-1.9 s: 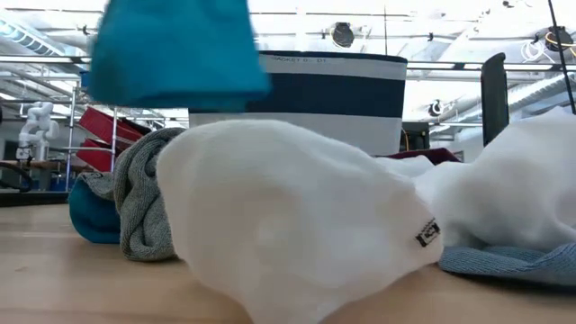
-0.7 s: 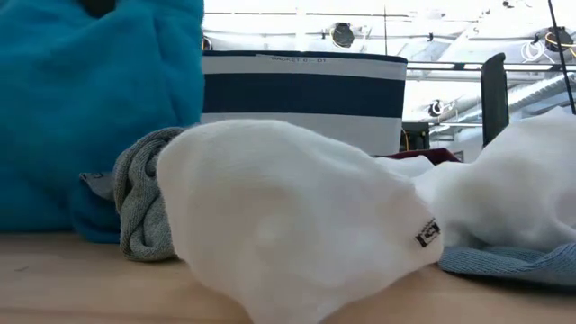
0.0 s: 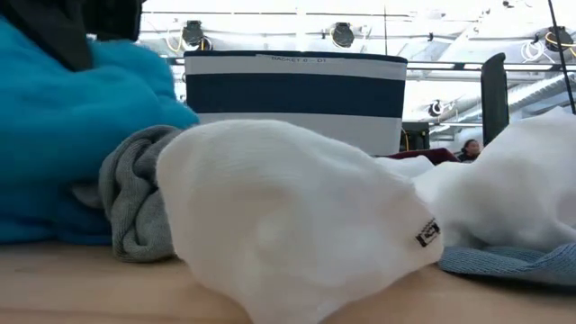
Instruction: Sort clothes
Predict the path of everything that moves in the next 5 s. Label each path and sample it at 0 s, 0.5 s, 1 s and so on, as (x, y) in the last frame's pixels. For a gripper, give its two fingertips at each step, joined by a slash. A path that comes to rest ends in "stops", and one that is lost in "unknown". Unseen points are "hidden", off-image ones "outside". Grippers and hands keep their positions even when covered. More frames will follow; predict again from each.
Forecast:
teal garment: (81, 141) (67, 160) (62, 170) (57, 183) (66, 172) (91, 129) (117, 86) (160, 49) (222, 20) (272, 22) hidden
robot's left gripper: (87, 69)/(87, 61) (56, 129)/(58, 121) (63, 138)/(61, 108) (44, 195)/(25, 180) (23, 241)/outside outside (77, 103)/(75, 100) outside outside (267, 20)/(268, 18) (268, 84)/(269, 81)

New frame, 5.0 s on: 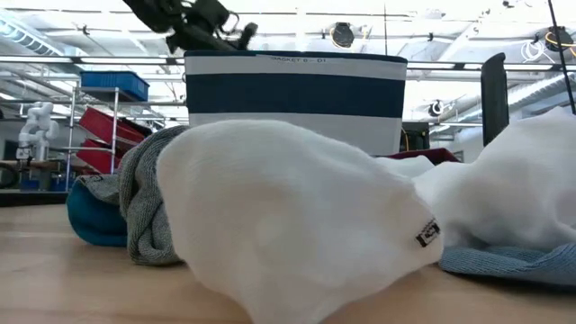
robot's left gripper: (268, 79)/(269, 77) (269, 100)/(271, 97) (279, 76)/(284, 62) (247, 65)/(256, 57) (286, 65)/(295, 55) (276, 134)/(286, 131) (273, 142)/(282, 139) (269, 57)/(277, 51) outside outside outside
robot's right gripper: outside outside outside outside outside outside outside outside outside outside (443, 9)/(422, 35)

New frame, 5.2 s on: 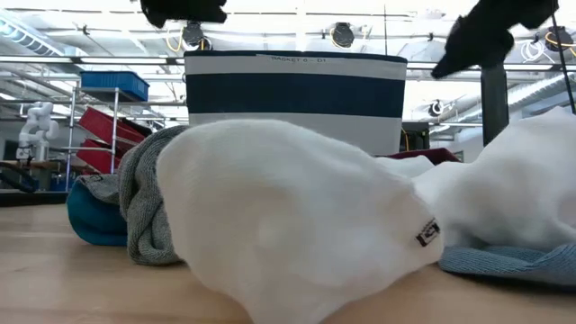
light blue socks: (504, 245) (504, 245) (504, 245) (495, 234) (425, 150) (320, 38) (302, 24) (292, 15) (294, 21) (290, 25) (290, 29)
white socks: (356, 205) (356, 205) (356, 205) (358, 204) (377, 196) (358, 200) stops
robot's left gripper: (229, 9)/outside outside (249, 16)/outside (249, 15)/outside (249, 14)/outside (249, 11)/outside (250, 8)/outside outside outside outside outside
robot's right gripper: (448, 50)/(433, 74) (456, 102)/(443, 121) (448, 178)/(433, 181) (444, 199)/(443, 199) (380, 46)/(380, 47) outside outside outside outside outside outside

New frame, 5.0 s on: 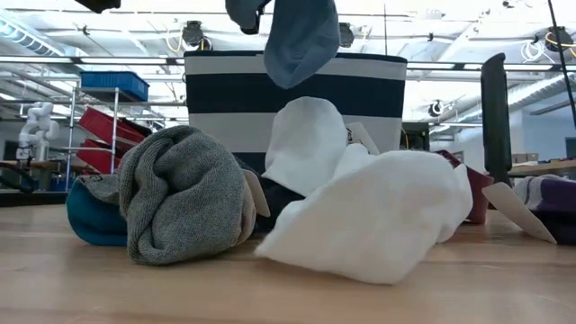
light blue socks: (290, 29) (284, 38) (285, 37) (295, 30) (272, 54) (223, 101) (183, 142) (178, 157) (173, 172) (171, 178) (171, 178)
maroon garment: (432, 186) (432, 186) (432, 186) (432, 186) (432, 186) (432, 186) (433, 187) (436, 188) (440, 189) (432, 165) (417, 124)
robot's left gripper: outside outside outside outside outside (228, 124)/(231, 116) (192, 135)/(195, 93) (180, 147)/(187, 128) (233, 95)/(240, 60) (295, 9)/outside outside
robot's right gripper: outside outside outside (459, 27)/(448, 43) (477, 94)/(467, 96) (471, 91)/(463, 95) (455, 111)/(451, 116) (433, 133)/(430, 140) (430, 187)/(428, 180) (437, 162)/(437, 162) (386, 21)/(386, 21)

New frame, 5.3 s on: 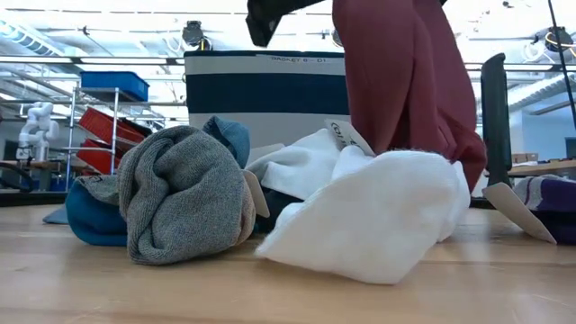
maroon garment: (408, 99) (391, 85) (381, 76) (387, 71) (391, 69) (376, 50) (326, 23) (286, 21) (276, 45) hidden hidden
robot's left gripper: outside outside outside outside outside outside outside outside (272, 31)/(272, 31) (275, 91)/(276, 90) (275, 121)/(276, 120)

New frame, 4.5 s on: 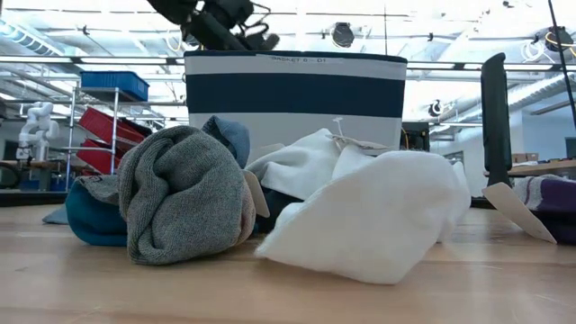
white socks: (358, 207) (358, 207) (358, 207) (358, 207) (358, 207) (358, 207) (358, 207) (361, 209) (377, 209) (395, 179) (369, 76)
gray knit socks: (184, 195) (184, 195) (184, 195) (184, 195) (184, 195) (184, 195) (184, 195) (184, 195) (187, 196) (194, 198) (195, 198)
teal and gray socks: (120, 211) (120, 211) (120, 211) (120, 211) (120, 211) (120, 211) (120, 211) (120, 211) (151, 212) (199, 215) (207, 216)
robot's left gripper: (275, 91)/(276, 90) (275, 121)/(276, 120) (281, 94)/(289, 88) (262, 67)/(271, 57) (278, 26)/(283, 5) (243, 8)/outside outside outside outside stops
robot's right gripper: outside outside outside outside outside outside outside/(383, 23) (402, 157)/(399, 171) (410, 234)/(411, 231) (428, 160)/(428, 161) (399, 16)/(399, 18)

